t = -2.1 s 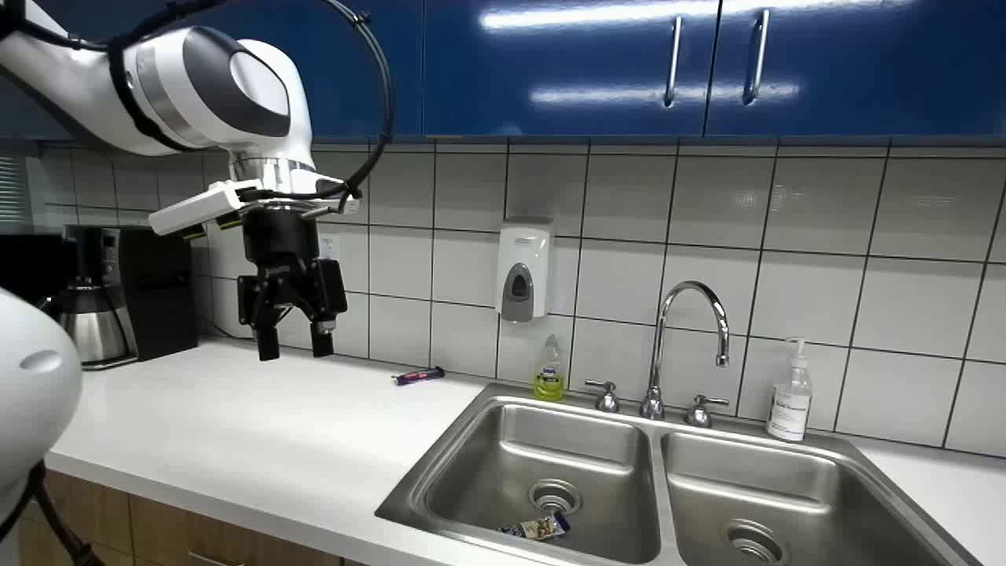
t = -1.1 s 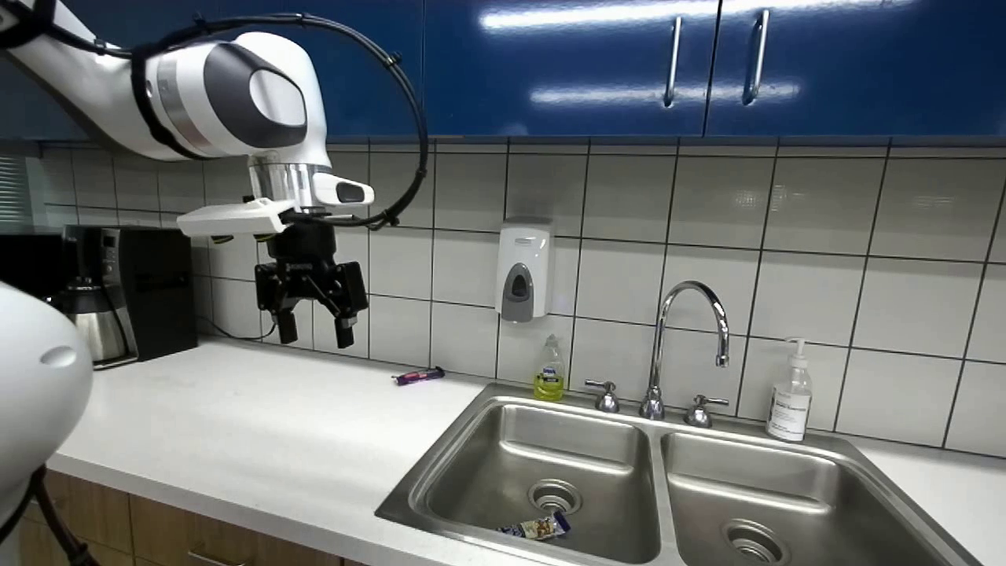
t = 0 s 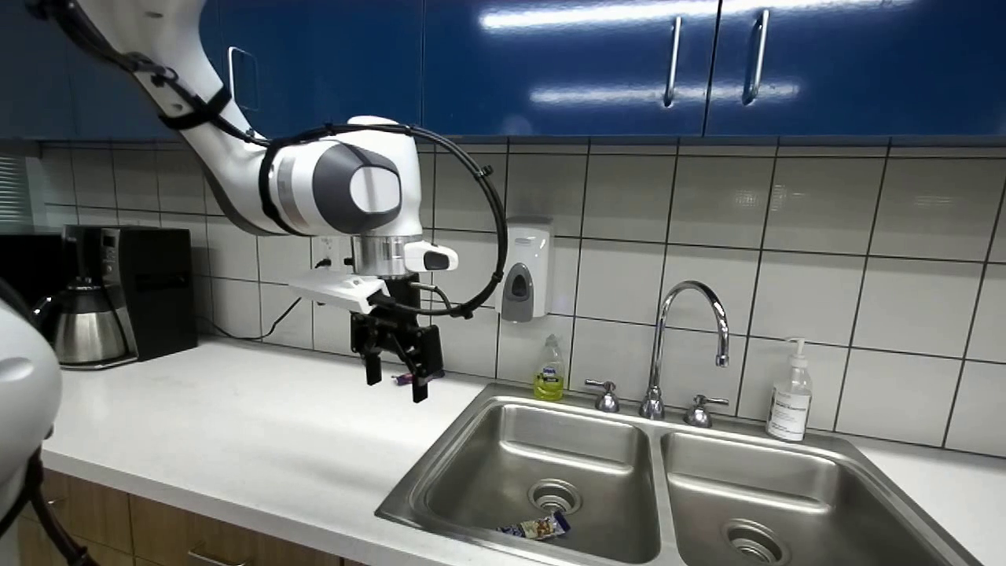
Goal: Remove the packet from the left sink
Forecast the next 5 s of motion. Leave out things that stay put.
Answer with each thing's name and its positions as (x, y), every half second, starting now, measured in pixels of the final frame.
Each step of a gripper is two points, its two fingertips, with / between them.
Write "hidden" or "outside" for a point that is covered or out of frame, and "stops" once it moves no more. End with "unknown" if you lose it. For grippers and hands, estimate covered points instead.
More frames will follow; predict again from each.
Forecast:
gripper: (421, 398)/(375, 385) (463, 426)/(420, 410) (509, 442)/(467, 425) (538, 466)/(496, 451) (553, 496)/(511, 480) (558, 503)/(517, 488) (554, 506)/(514, 489) (536, 528)/(505, 503) (529, 533)/(502, 506) (532, 536)/(506, 509) (534, 541)/(509, 515)

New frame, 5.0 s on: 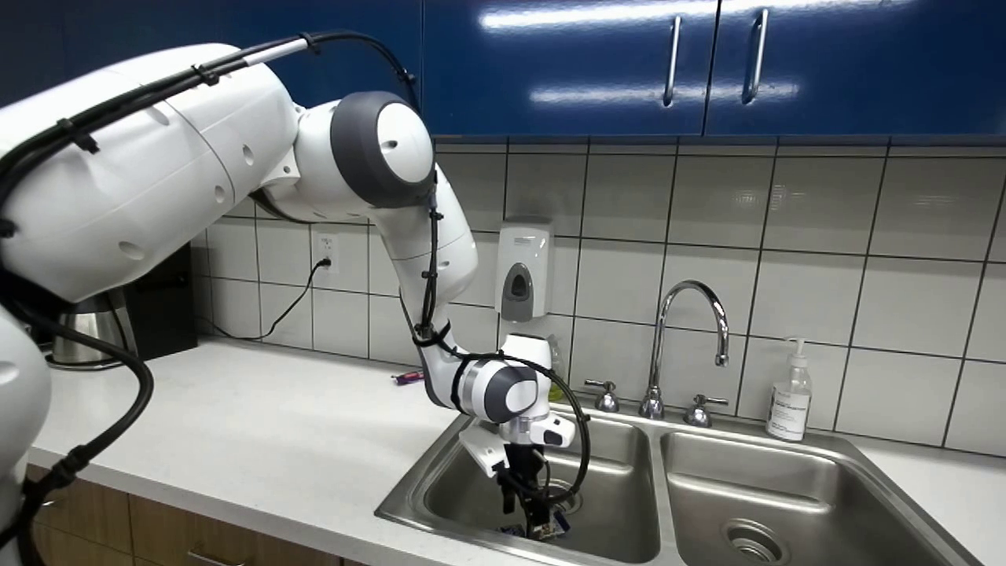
blue snack bar packet: (536, 528) (536, 528) (536, 528) (536, 528) (535, 527) (531, 522) (527, 496) (523, 460) (492, 438) (417, 425) (354, 434)
gripper: (534, 541)/(509, 515) (534, 545)/(510, 519) (535, 547)/(512, 521) (536, 548)/(513, 523) (527, 539)/(518, 529) (527, 539)/(519, 531) (531, 502)/(523, 495) (530, 462)/(520, 457) (503, 443)/(489, 443) (427, 426)/(411, 430) (360, 434)/(343, 438)

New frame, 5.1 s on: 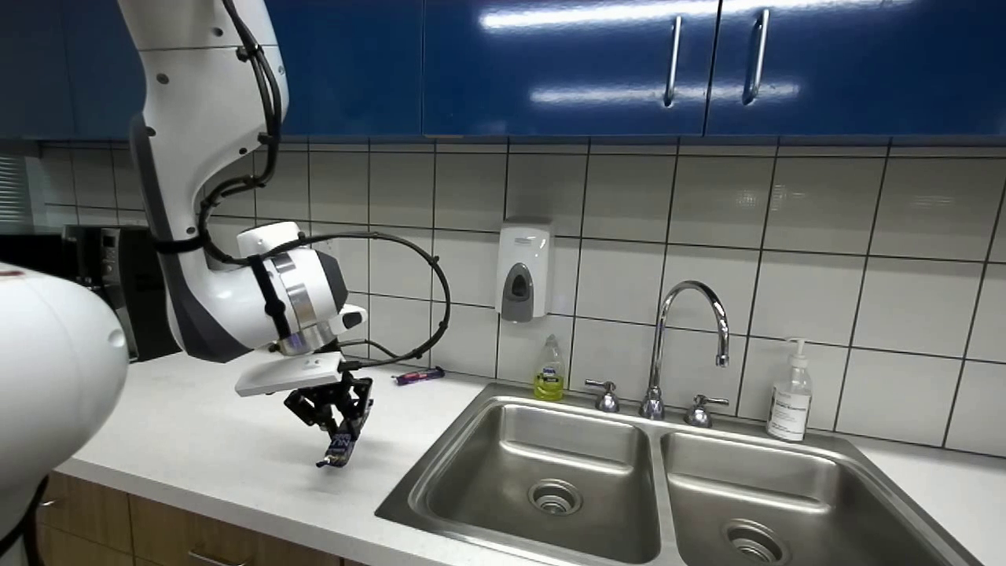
blue snack bar packet: (346, 435) (330, 443) (334, 413) (341, 413) (344, 429) (346, 447) (349, 459) stops
gripper: (355, 436)/(338, 439) (340, 445)/(323, 449) (345, 414)/(329, 418) (351, 415)/(336, 419) (354, 431)/(339, 435) (355, 449)/(339, 453) (361, 456)/(340, 461) (375, 445)/(330, 454) (371, 428)/(328, 428) (372, 423)/(326, 421) (371, 425)/(316, 430)

